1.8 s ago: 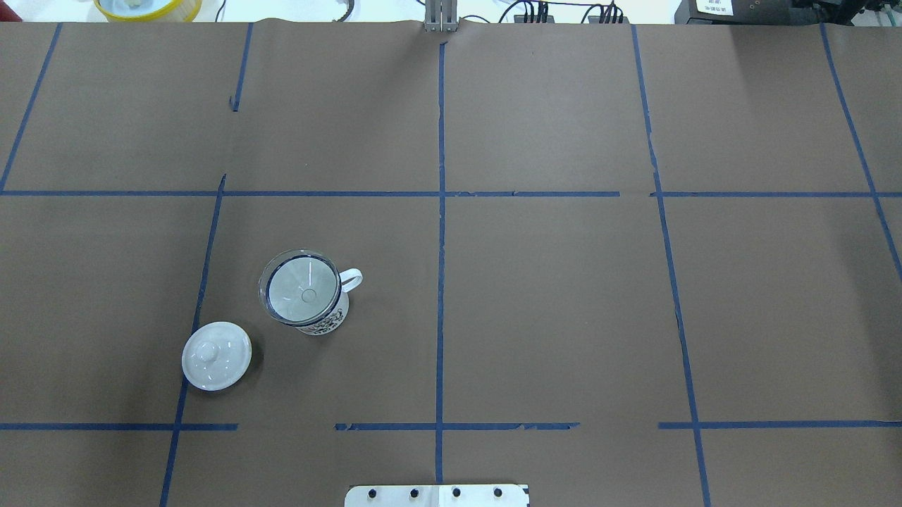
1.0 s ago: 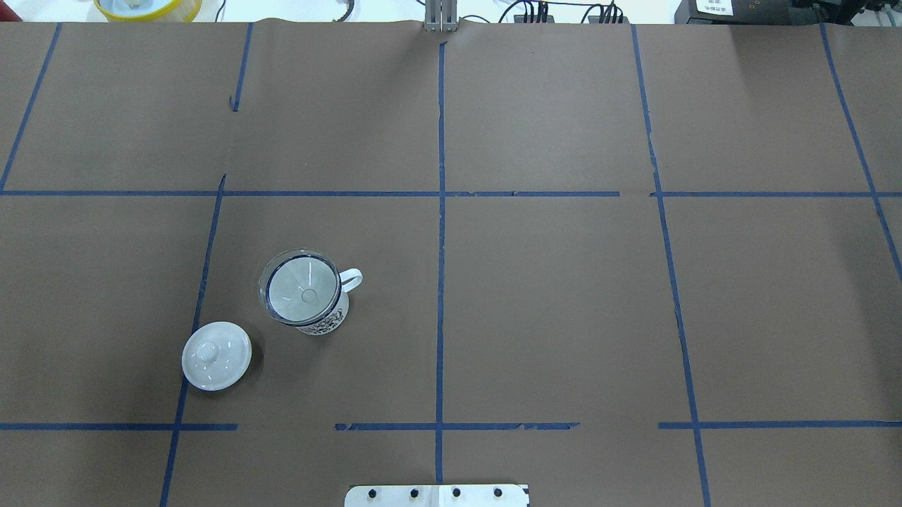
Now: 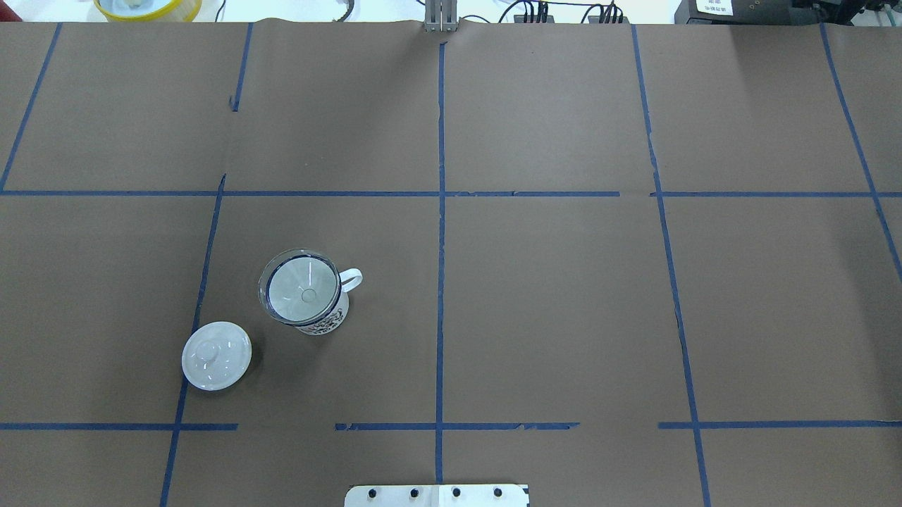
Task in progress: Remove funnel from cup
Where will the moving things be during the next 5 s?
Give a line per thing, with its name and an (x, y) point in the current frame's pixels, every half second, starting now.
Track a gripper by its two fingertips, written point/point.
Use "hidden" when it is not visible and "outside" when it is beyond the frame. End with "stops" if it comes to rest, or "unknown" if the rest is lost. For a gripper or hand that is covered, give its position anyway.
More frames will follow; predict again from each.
clear glass funnel: (300, 290) (300, 290) (300, 290) (300, 290) (300, 290) (300, 290) (291, 285) (281, 269) (289, 184) (279, 147) (271, 113)
robot's left gripper: outside (78, 143)/(136, 143) (223, 208)/(283, 199) (283, 265)/(342, 258) (301, 274)/(357, 268) (312, 279)/(356, 275) (332, 280)/(334, 280) (321, 258)/(323, 257) (318, 149)/(320, 147) (287, 72)/(288, 70) (274, 82)/(275, 80)

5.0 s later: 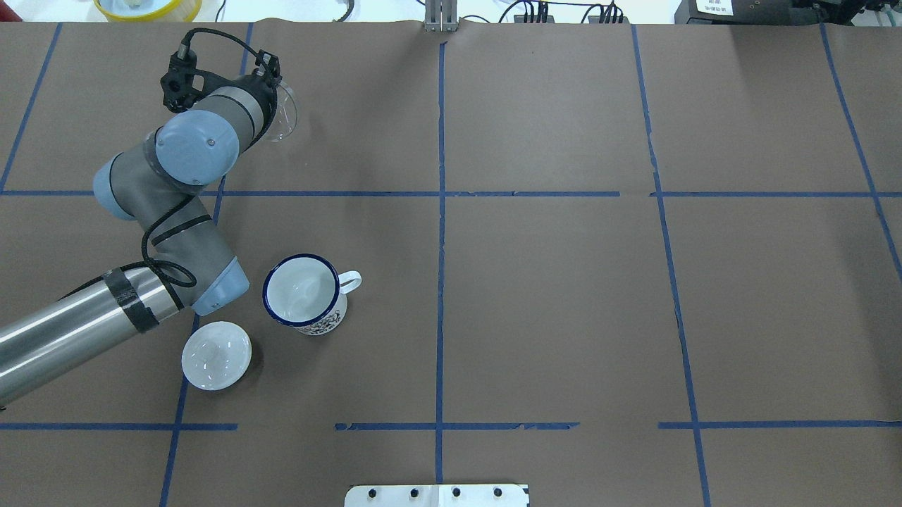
robot's left gripper: (274, 81)/(275, 79) (274, 93)/(275, 91) (272, 102)/(282, 80) (266, 103)/(303, 68) (202, 158)/(260, 140) (143, 271)/(204, 269) (162, 346)/(218, 345) (169, 357)/(223, 356) (187, 354)/(232, 354) (193, 353)/(232, 352) (199, 349)/(220, 349)

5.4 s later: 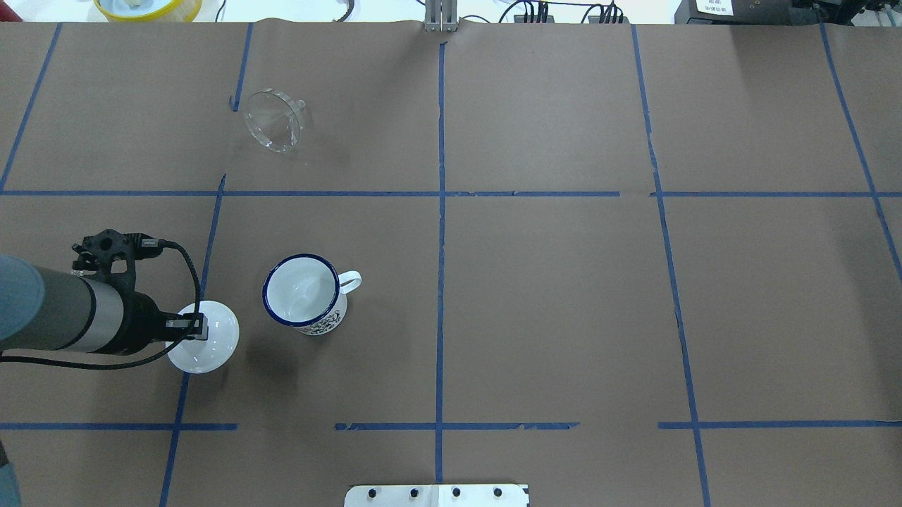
white lid with knob: (202, 337) (205, 308) (277, 280) (294, 278) (295, 280) (296, 283) (296, 285) (298, 287) (302, 294) stops
robot's left gripper: (183, 335)/(205, 334) (181, 303)/(206, 300) (258, 275)/(283, 272) (278, 270)/(301, 267) (278, 272)/(301, 270) (279, 277)/(302, 275) (280, 279)/(302, 277) (281, 282)/(304, 279) (285, 290)/(308, 288) (274, 290)/(317, 286) (215, 245)/(276, 245)

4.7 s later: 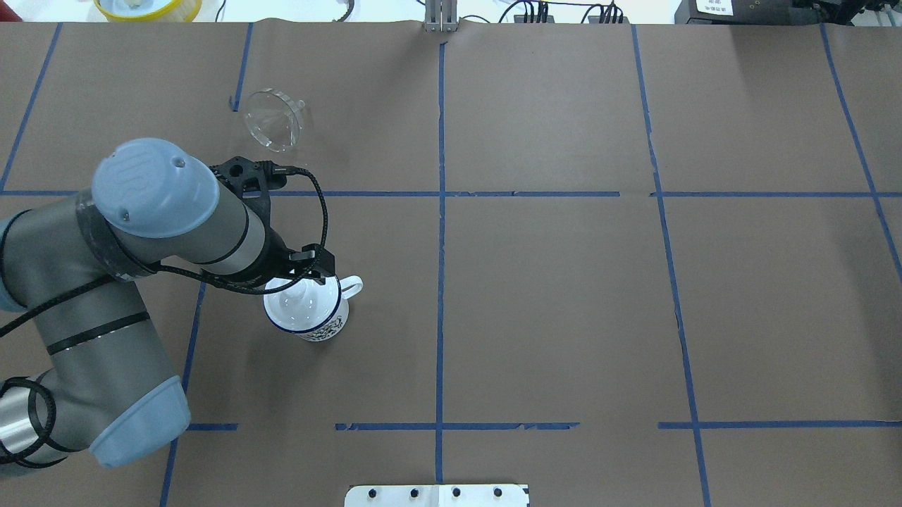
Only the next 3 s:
robot's left gripper: (259, 283)/(319, 278) (164, 212)/(226, 217) outside/(31, 188) outside outside stops

